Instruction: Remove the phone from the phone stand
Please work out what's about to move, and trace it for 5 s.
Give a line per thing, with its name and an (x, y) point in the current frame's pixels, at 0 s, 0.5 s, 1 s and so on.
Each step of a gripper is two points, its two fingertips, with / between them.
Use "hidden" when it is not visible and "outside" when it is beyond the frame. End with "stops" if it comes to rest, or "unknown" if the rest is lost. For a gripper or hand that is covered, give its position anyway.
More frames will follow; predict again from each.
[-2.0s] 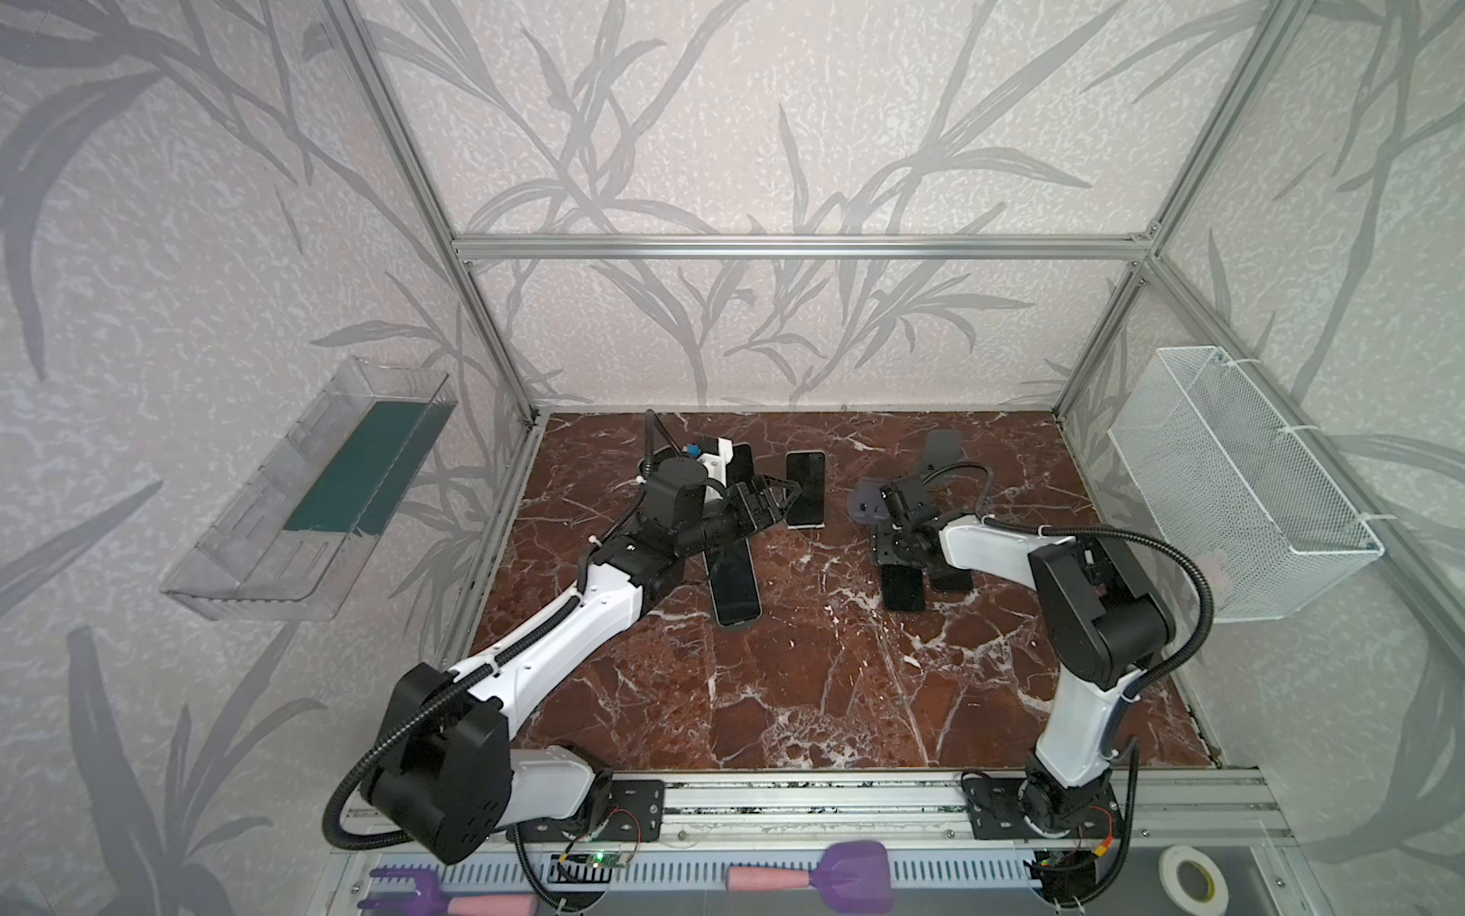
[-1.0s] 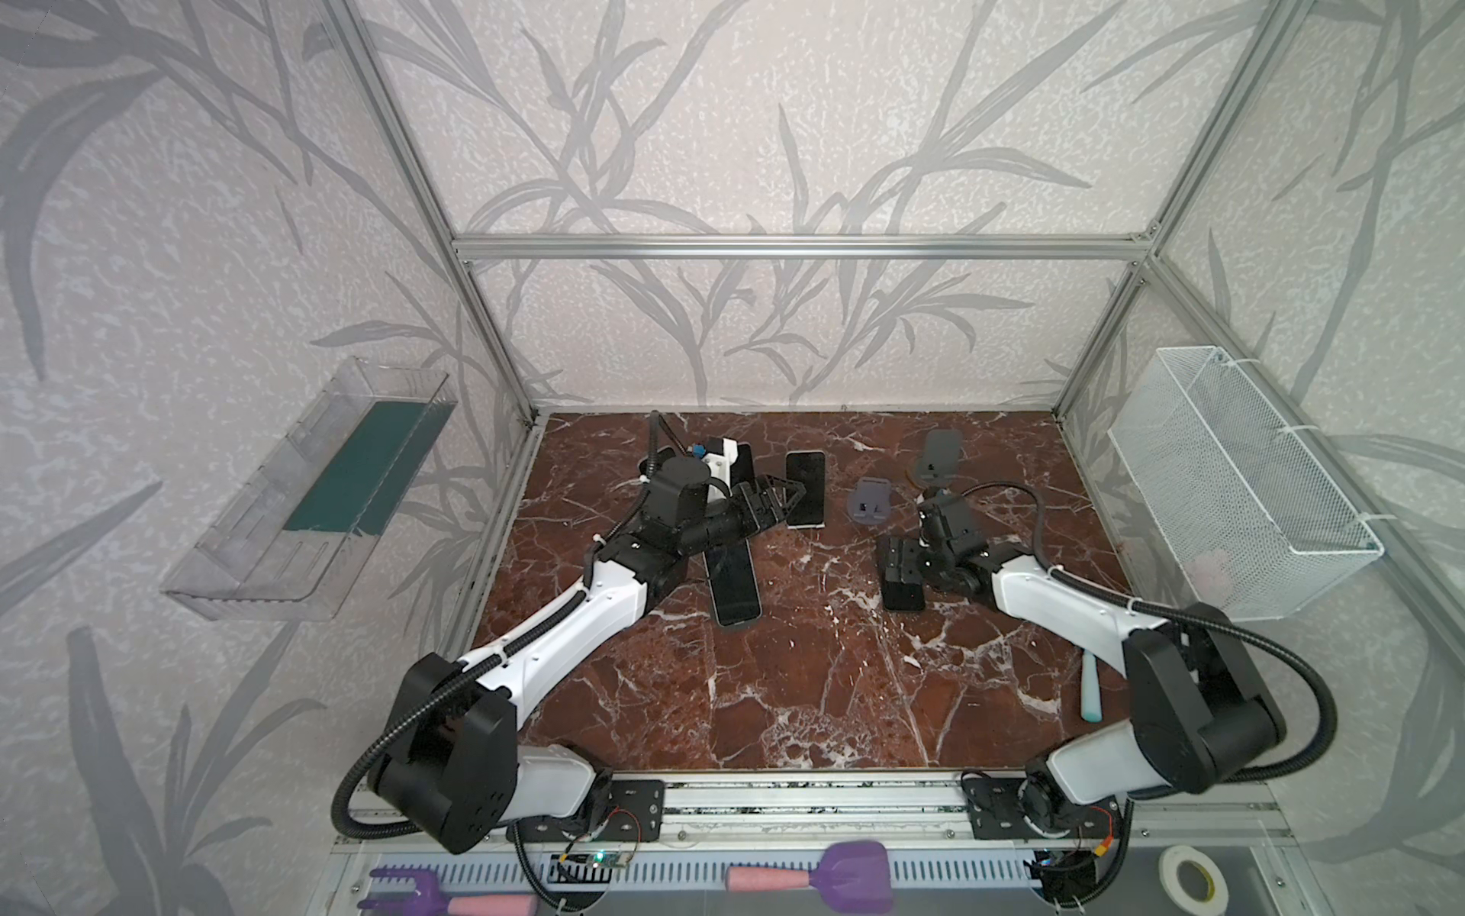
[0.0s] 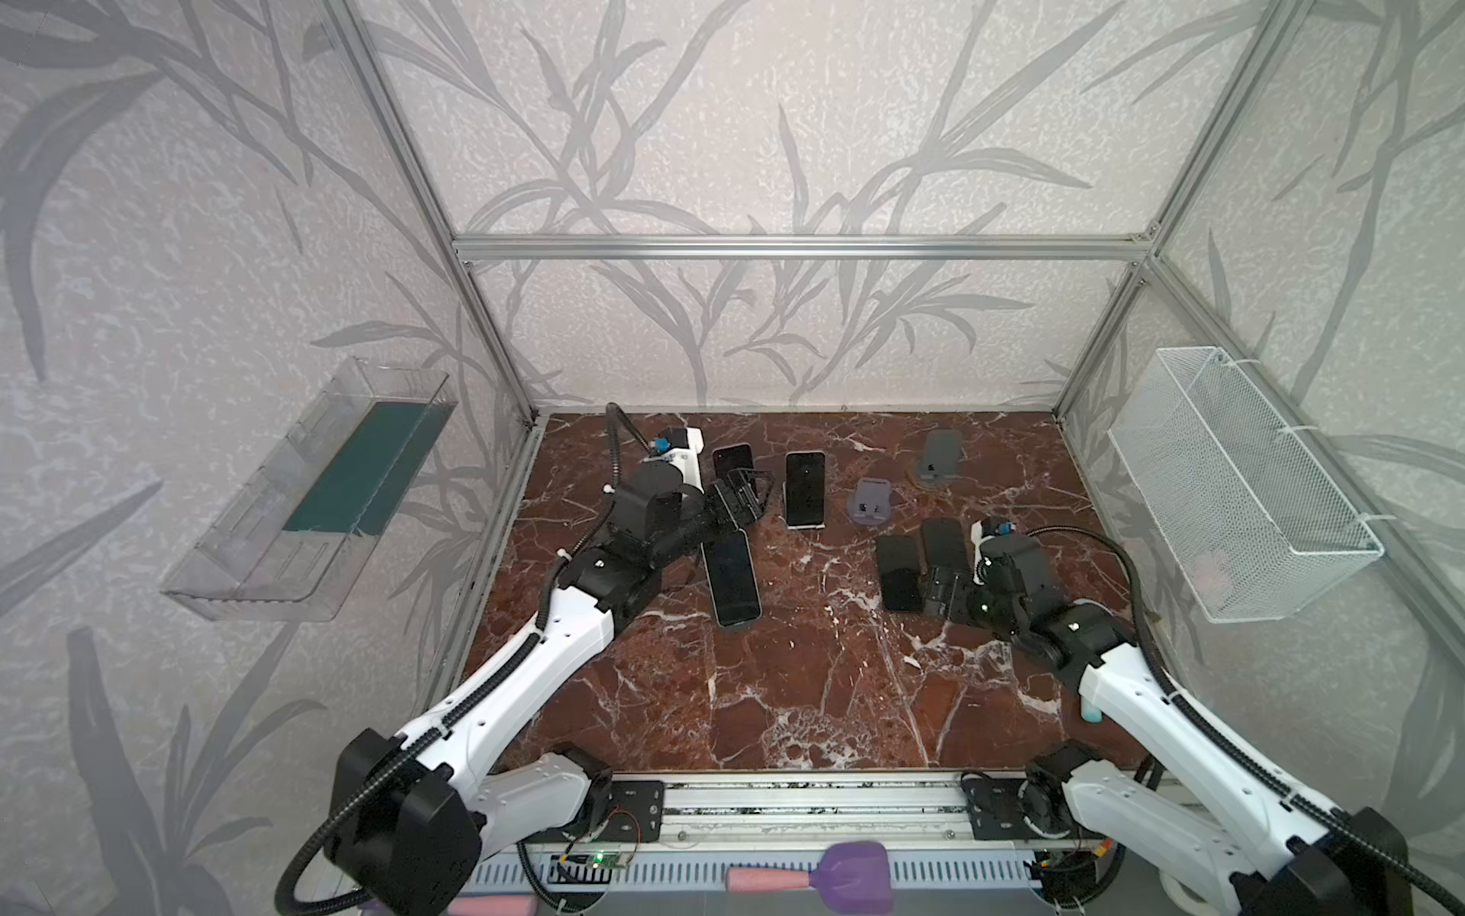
purple-grey phone stand: (870, 499) (870, 499) (870, 499) (869, 499) (868, 488) (873, 452) stops
robot's left gripper: (733, 488)/(771, 473) (698, 476)/(732, 452) (699, 479)/(731, 454) (702, 480)/(734, 455) (704, 481)/(736, 456) (710, 486)/(741, 461) (712, 488)/(744, 464) (698, 476)/(735, 457) (675, 469)/(720, 450) (658, 430)/(706, 410) (650, 466)/(694, 440)
robot's right gripper: (921, 580)/(974, 591) (908, 557)/(964, 568) (851, 483)/(902, 489) (854, 483)/(900, 489) (854, 471)/(883, 473) (867, 440)/(895, 442) (860, 442)/(905, 443) (892, 437)/(945, 442) (885, 518)/(920, 527) (900, 518)/(938, 526) (844, 528)/(886, 529)

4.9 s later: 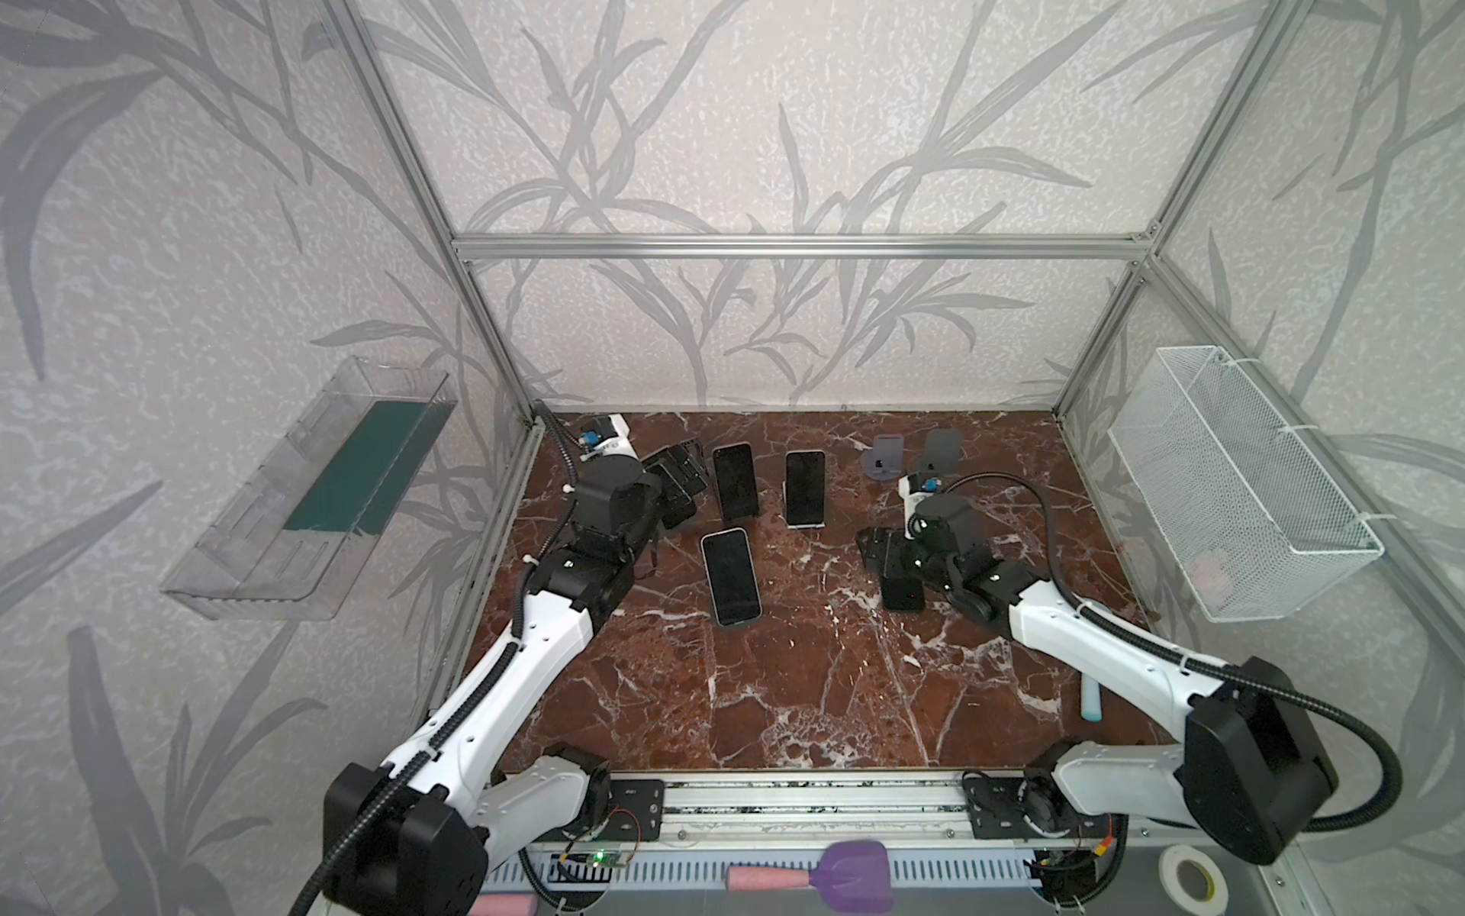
black phone: (803, 488) (803, 488) (803, 488) (803, 488) (803, 488) (803, 488) (803, 488) (802, 480) (814, 490) (841, 511) (862, 556)
robot's left gripper: (651, 466)/(697, 441) (647, 472)/(687, 442) (654, 475)/(686, 444) (657, 474)/(685, 441) (659, 478)/(684, 444) (659, 476)/(681, 442) (661, 475)/(682, 441) (664, 474)/(684, 441) (672, 479)/(692, 446) (720, 477)/(743, 450) (765, 491)/(790, 468)
robot's right gripper: (858, 534)/(899, 536) (816, 498)/(861, 500) (788, 467)/(839, 468) (783, 457)/(833, 460) (780, 460)/(824, 462) (785, 460)/(822, 459) (782, 462)/(819, 460) (780, 453)/(818, 450) (793, 462)/(831, 458) (824, 479)/(864, 476) (843, 537)/(882, 535)

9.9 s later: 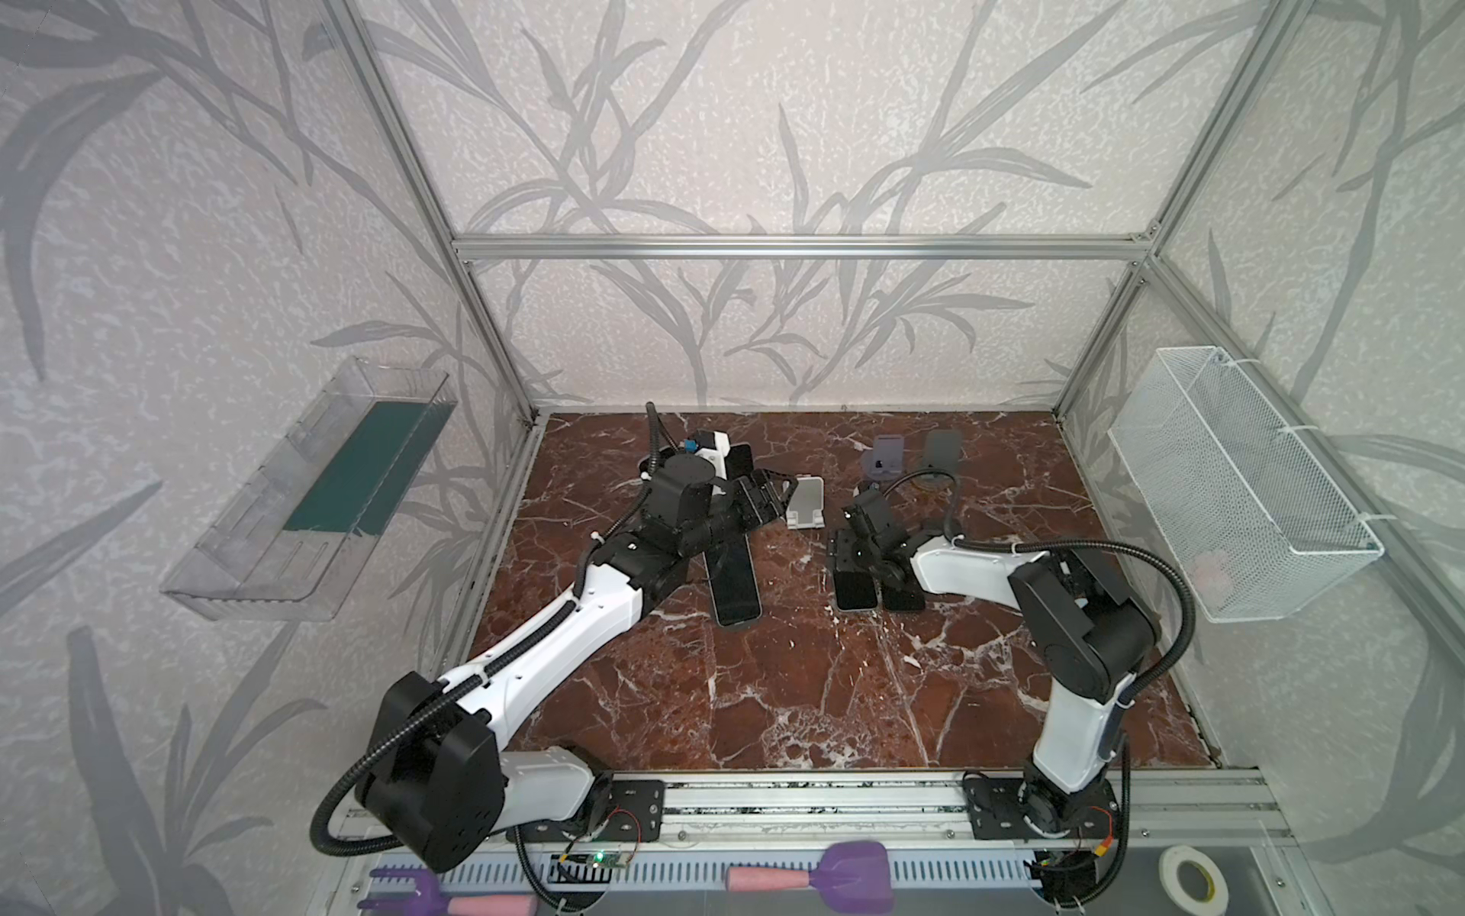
white phone stand: (803, 502) (803, 502) (803, 502) (803, 502) (803, 502) (803, 502) (803, 502) (803, 502) (803, 502) (823, 471) (833, 457)
robot's left gripper: (764, 497)/(797, 480) (758, 491)/(792, 475) (710, 485)/(752, 462) (675, 480)/(715, 450) (670, 479)/(706, 447) (667, 480)/(704, 448) (666, 480)/(701, 447) (669, 480)/(703, 448) stops
robot's right gripper: (828, 543)/(867, 546) (833, 520)/(875, 523) (827, 533)/(876, 534) (873, 544)/(928, 547) (872, 543)/(916, 545) (829, 529)/(876, 528) (779, 497)/(830, 495) (782, 493)/(830, 491) (788, 490)/(823, 488) (815, 464)/(848, 463) (814, 449)/(847, 448)

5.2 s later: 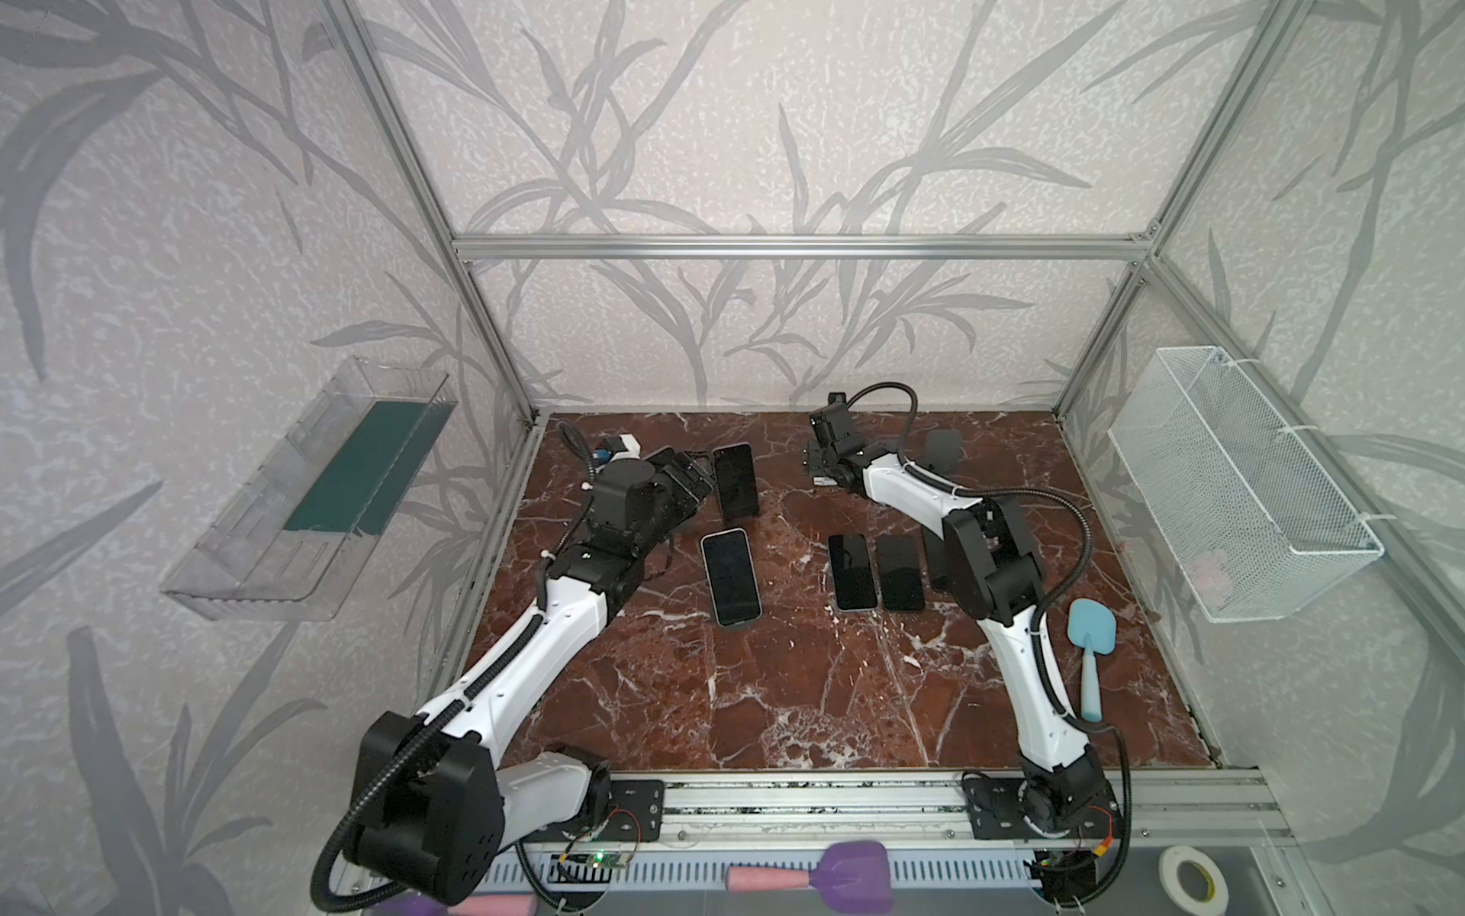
robot's left gripper: (677, 486)/(708, 454) (675, 486)/(708, 454) (653, 483)/(686, 448) (609, 495)/(642, 454) (601, 508)/(631, 463) (613, 511)/(641, 467) (619, 511)/(645, 467) stops
robot's right gripper: (811, 451)/(850, 451) (818, 413)/(869, 415) (809, 531)/(865, 522) (747, 541)/(807, 523) (703, 560)/(760, 541) (695, 559)/(751, 540) (696, 560)/(750, 543) (704, 564)/(750, 549) (704, 567)/(746, 553) (700, 561)/(744, 547) (696, 557)/(743, 542)

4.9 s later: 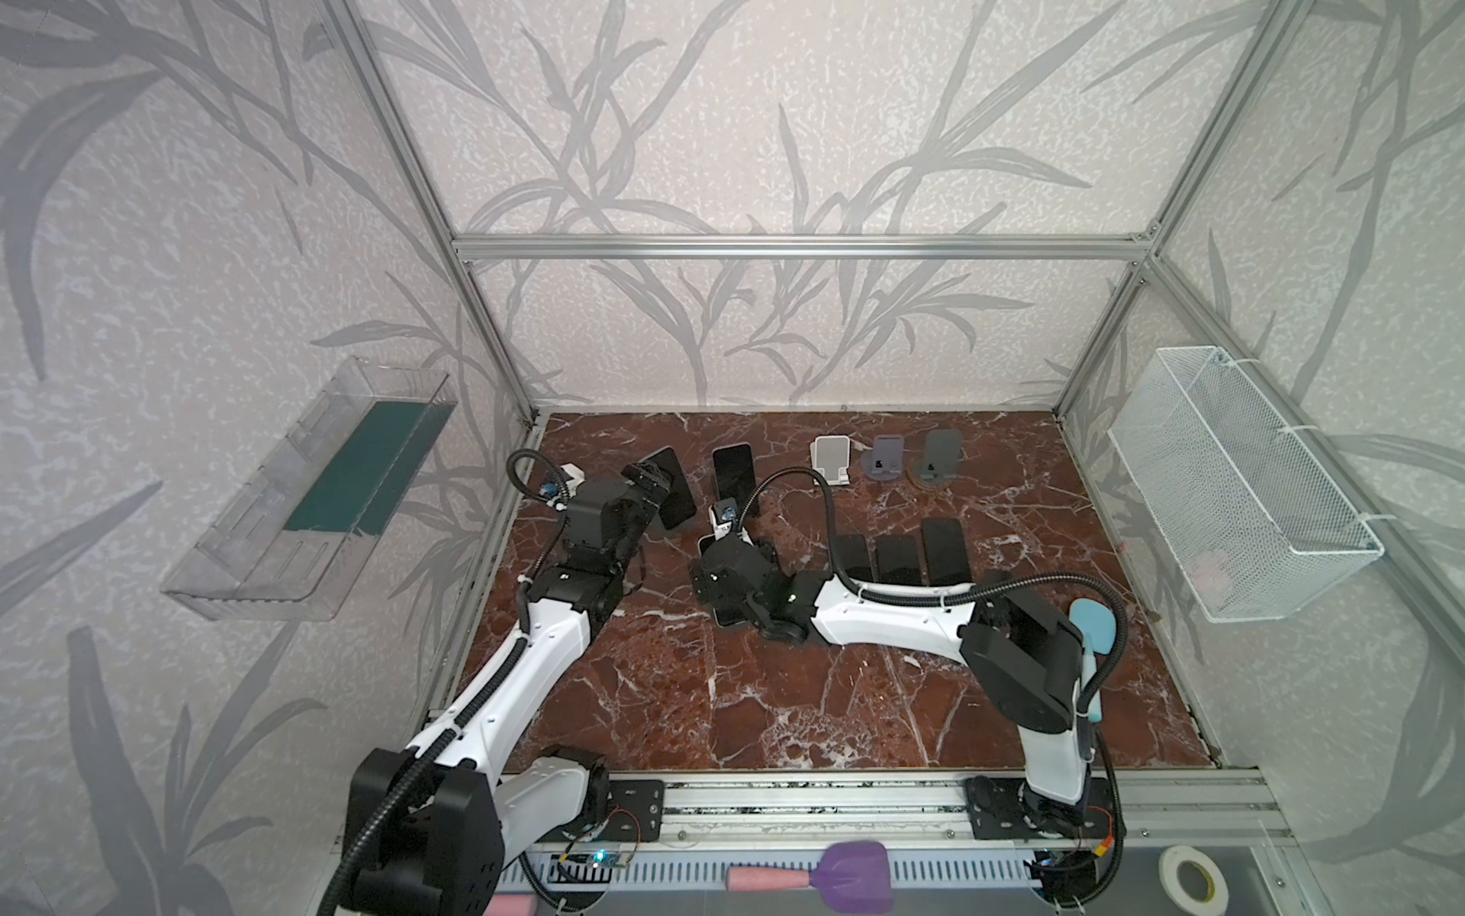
black phone with light rim: (730, 577) (730, 577) (728, 577) (732, 573) (745, 568) (767, 562) (808, 551) (808, 564) (805, 569) stops
robot's left gripper: (624, 506)/(650, 464) (626, 506)/(652, 464) (628, 507)/(653, 464) (629, 506)/(654, 464) (635, 505)/(660, 464) (645, 503)/(669, 463) (667, 500)/(692, 463) stops
robot's right gripper: (695, 558)/(744, 542) (702, 556)/(744, 542) (701, 559)/(739, 545) (705, 555)/(742, 541) (716, 548)/(754, 534) (739, 541)/(779, 527) (782, 527)/(821, 520) (783, 545)/(820, 540) (778, 549)/(813, 545) (774, 551)/(809, 547) (775, 562)/(811, 557)

